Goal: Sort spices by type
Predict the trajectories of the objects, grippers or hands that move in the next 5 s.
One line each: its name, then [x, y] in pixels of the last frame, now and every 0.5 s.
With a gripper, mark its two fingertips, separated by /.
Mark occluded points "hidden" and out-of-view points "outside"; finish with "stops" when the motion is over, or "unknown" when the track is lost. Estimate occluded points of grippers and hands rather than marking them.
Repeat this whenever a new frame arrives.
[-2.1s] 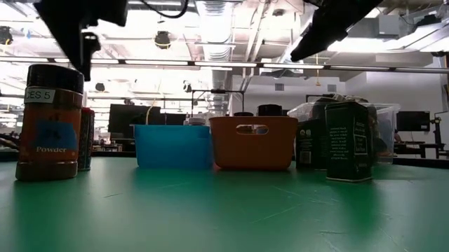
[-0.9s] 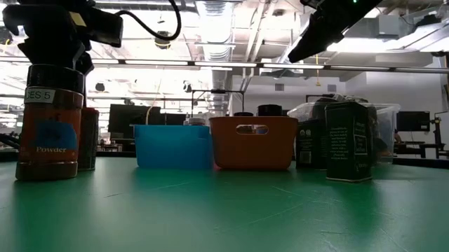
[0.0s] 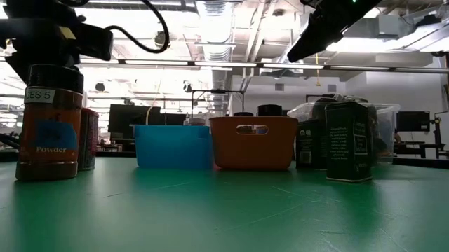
red spice tin: [80, 139] [81, 139] [99, 122] [161, 86] [213, 82] [239, 107] hidden hidden hidden hidden hidden
robot's left gripper: [67, 123]/[57, 119] [76, 122]/[59, 119] [96, 120]/[84, 118] [167, 74]/[162, 63] [214, 58]/[215, 52] [238, 97]/[241, 96] [236, 117]/[236, 117] [234, 119]/[235, 119] [239, 98]/[241, 99] [243, 54]/[244, 51] [226, 29]/[222, 18]
robot's right gripper: [287, 56]/[289, 60] [287, 55]/[288, 59] [287, 56]/[288, 59] [287, 56]/[288, 59] [287, 55]/[288, 59] [290, 59]/[291, 62] [308, 76]/[309, 78] [308, 73]/[308, 76] [314, 76]/[313, 79] [320, 85]/[324, 88] [322, 107]/[310, 101]

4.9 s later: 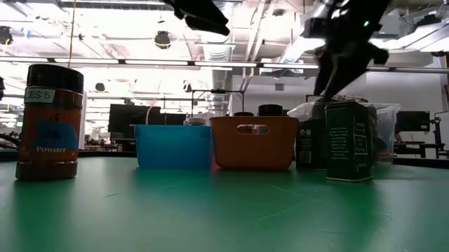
dark green spice tin: hidden hidden hidden hidden [251, 64] [230, 53] [192, 67] [173, 82] [179, 105] [188, 126] [191, 143]
robot's left gripper: [228, 32]/[226, 23] [203, 48]/[195, 43] [168, 55]/[163, 51] [156, 56]/[153, 52] [159, 53]/[158, 51] [168, 57]/[169, 56] [161, 62]/[161, 62] [145, 67]/[143, 66] [139, 76]/[138, 74] stops
robot's right gripper: [323, 99]/[314, 95] [320, 119]/[305, 115] [326, 140]/[310, 137] [318, 121]/[310, 120] [274, 72]/[270, 71] [231, 44]/[230, 45] [193, 59]/[193, 60] [176, 83]/[177, 83] [179, 89]/[181, 89] [195, 121]/[196, 120] [193, 120]/[195, 118]

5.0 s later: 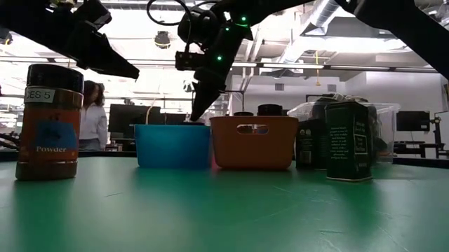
dark green spice tin: [312, 145] [312, 145] [312, 145] [312, 145] [313, 145] [313, 145] [314, 146] [310, 109] [228, 59] [187, 89] [182, 124]
robot's left gripper: [139, 76]/[139, 73] [138, 74]/[138, 72] [136, 77]/[136, 75] [136, 77]/[136, 75] [136, 77]/[136, 75] [135, 79]/[134, 78] [135, 79]/[134, 78] [135, 79]/[134, 78] [134, 82]/[133, 80] [132, 85]/[132, 82] [130, 87]/[130, 86]
robot's right gripper: [193, 120]/[195, 118] [239, 76]/[238, 80] [299, 90]/[302, 93] [304, 107]/[315, 111] [306, 122]/[319, 122] [308, 126]/[321, 125] [316, 139]/[325, 137] [321, 108]/[324, 107] [235, 55]/[235, 55] [193, 88]/[194, 88] [189, 122]/[187, 121]

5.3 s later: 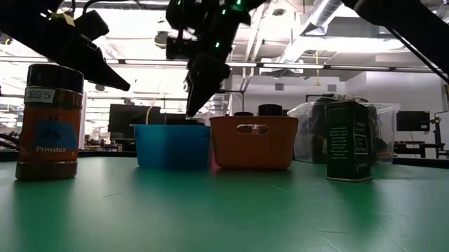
dark green spice tin: [349, 141] [349, 141] [349, 141] [349, 141] [349, 141] [312, 120] [265, 111] [218, 106] [182, 108] [190, 132] [189, 142]
robot's left gripper: [129, 88]/[129, 87] [129, 88]/[129, 88] [130, 88]/[129, 88] [129, 88]/[131, 86] [126, 92]/[128, 90] stops
robot's right gripper: [191, 115]/[189, 114] [248, 76]/[246, 80] [304, 59]/[294, 68] [361, 72]/[326, 84] [368, 126]/[328, 122] [336, 126]/[316, 124] [211, 59]/[206, 58] [186, 83]/[184, 82] [187, 108]/[186, 107] [194, 122]/[192, 120] [203, 101]/[200, 100]

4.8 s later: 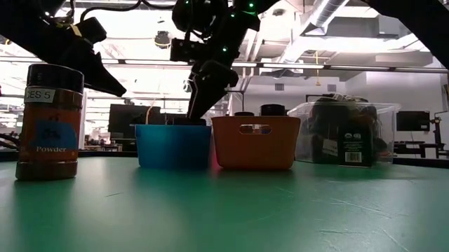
dark green spice tin: [355, 146] [355, 146] [355, 146] [355, 146] [355, 146] [316, 117] [267, 82] [224, 58] [202, 82] [188, 104] [185, 125]
robot's right gripper: [193, 121]/[190, 118] [250, 96]/[246, 97] [297, 93]/[296, 93] [349, 118]/[354, 116] [348, 135]/[355, 132] [349, 132]/[352, 133] [294, 49]/[295, 56] [225, 50]/[224, 56] [189, 72]/[187, 74] [196, 86]/[194, 85] [199, 111]/[197, 109]

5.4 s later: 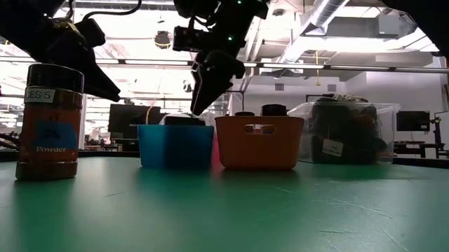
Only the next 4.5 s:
orange powder jar with black lid: [51, 122] [51, 122] [51, 122] [51, 122] [60, 124] [114, 105] [195, 69] [231, 73] [240, 101] [243, 113]
robot's left gripper: [119, 99]/[119, 93] [118, 65]/[95, 44] [96, 50]/[51, 18] [91, 88]/[49, 72] [78, 116]/[35, 111] [121, 106]/[98, 101] [209, 55]/[200, 47] [231, 51]/[228, 41] [248, 95]/[247, 90] [243, 109]/[243, 105]
robot's right gripper: [197, 113]/[193, 110] [226, 97]/[223, 96] [252, 63]/[255, 61] [279, 65]/[282, 62] [277, 67]/[279, 64] [275, 70]/[278, 67] [297, 76]/[299, 68] [300, 74]/[302, 65] [301, 69]/[303, 61] [300, 67]/[302, 59]

